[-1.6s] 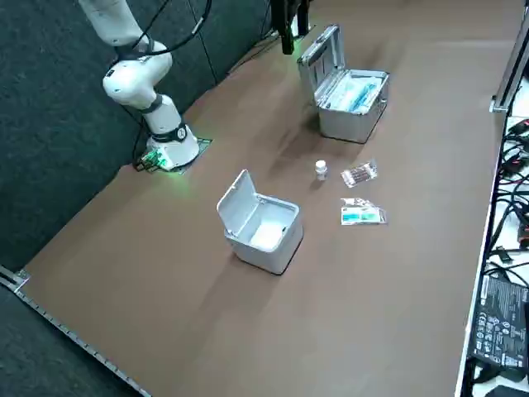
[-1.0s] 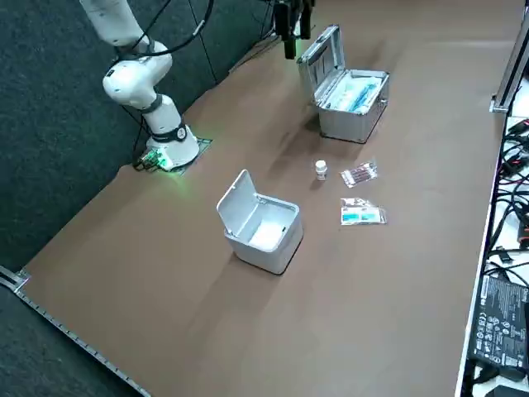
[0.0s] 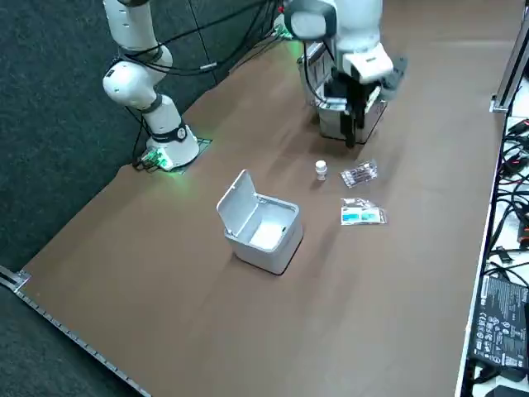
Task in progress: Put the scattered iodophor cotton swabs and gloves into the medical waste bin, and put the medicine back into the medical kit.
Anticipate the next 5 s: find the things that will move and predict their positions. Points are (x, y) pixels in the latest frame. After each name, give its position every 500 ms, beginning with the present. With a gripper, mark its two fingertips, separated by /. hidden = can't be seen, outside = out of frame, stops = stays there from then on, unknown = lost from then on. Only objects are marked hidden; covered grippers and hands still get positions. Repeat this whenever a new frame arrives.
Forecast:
clear packet with blue and white label: (362, 213) (362, 213) (362, 213) (362, 213) (362, 212) (362, 212) (361, 214) (354, 206) (338, 180) hidden hidden
black two-finger gripper: (350, 147)/(360, 127) (361, 171)/(369, 152) (372, 196)/(378, 178) (379, 214)/(385, 196) (380, 218)/(386, 203) (381, 218)/(385, 208) (382, 217)/(385, 210) (377, 207)/(379, 202) (362, 181)/(365, 176) (338, 183)/(342, 176) (309, 199)/(315, 189)

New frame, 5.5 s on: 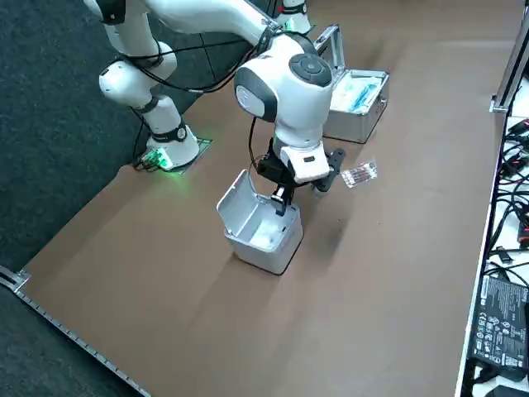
clear packet of iodophor swabs: (360, 174) (360, 174) (360, 174) (360, 174) (360, 174) (359, 173) (358, 173) (358, 171) (358, 167) (348, 169) (317, 180)
black two-finger gripper: (280, 215)/(288, 203) (308, 183)/(314, 172) (335, 152)/(340, 142) (354, 152)/(351, 141) (371, 159)/(360, 147) (378, 164)/(365, 154) (375, 169)/(367, 163) (373, 171)/(369, 167) (376, 167)/(371, 163) (367, 168)/(363, 165) (339, 182)/(335, 178)

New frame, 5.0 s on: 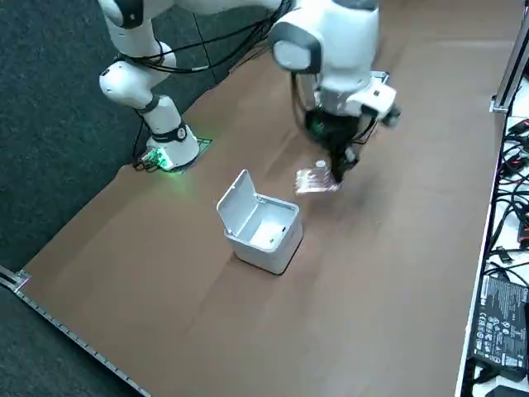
clear packet of iodophor swabs: (317, 180) (289, 207) (262, 233) (264, 241) stops
black two-finger gripper: (339, 182)/(335, 178) (310, 206)/(305, 202) (281, 230)/(276, 227) (292, 212)/(297, 205) (315, 182)/(323, 172) (340, 149)/(346, 138) (336, 148)/(340, 136) (329, 157)/(332, 145) (324, 166)/(327, 155) (322, 170)/(325, 159) (320, 174)/(324, 164)

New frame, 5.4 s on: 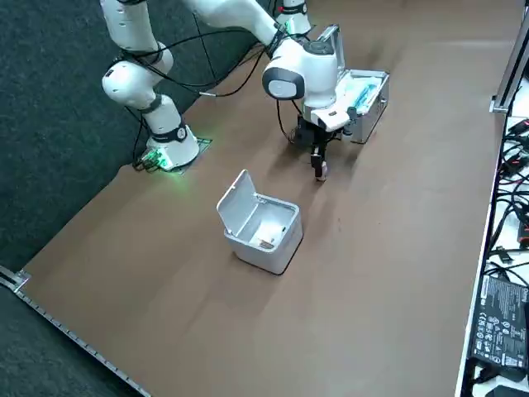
small white medicine bottle: (321, 171) (337, 141) (354, 110) (361, 99) (364, 98) (367, 97) stops
black two-finger gripper: (318, 177)/(322, 168) (335, 145)/(339, 136) (352, 112)/(356, 104) (360, 101)/(363, 93) (363, 100)/(366, 92) (366, 99)/(369, 91) (367, 89)/(373, 79) (369, 78)/(377, 65) (367, 67)/(378, 51) (349, 60)/(358, 42) (329, 57)/(339, 38)

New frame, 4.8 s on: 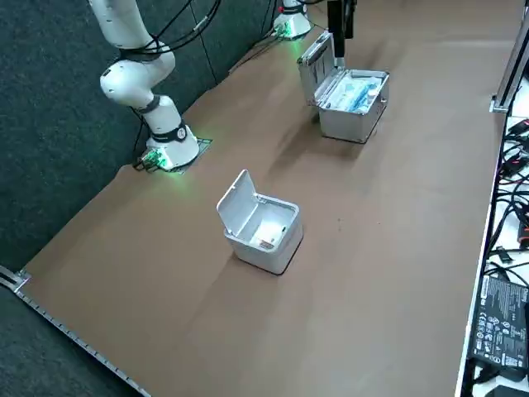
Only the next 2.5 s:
black two-finger gripper: (340, 57)/(349, 38) (318, 57)/(330, 38) (297, 57)/(311, 37) (279, 57)/(296, 37) stops

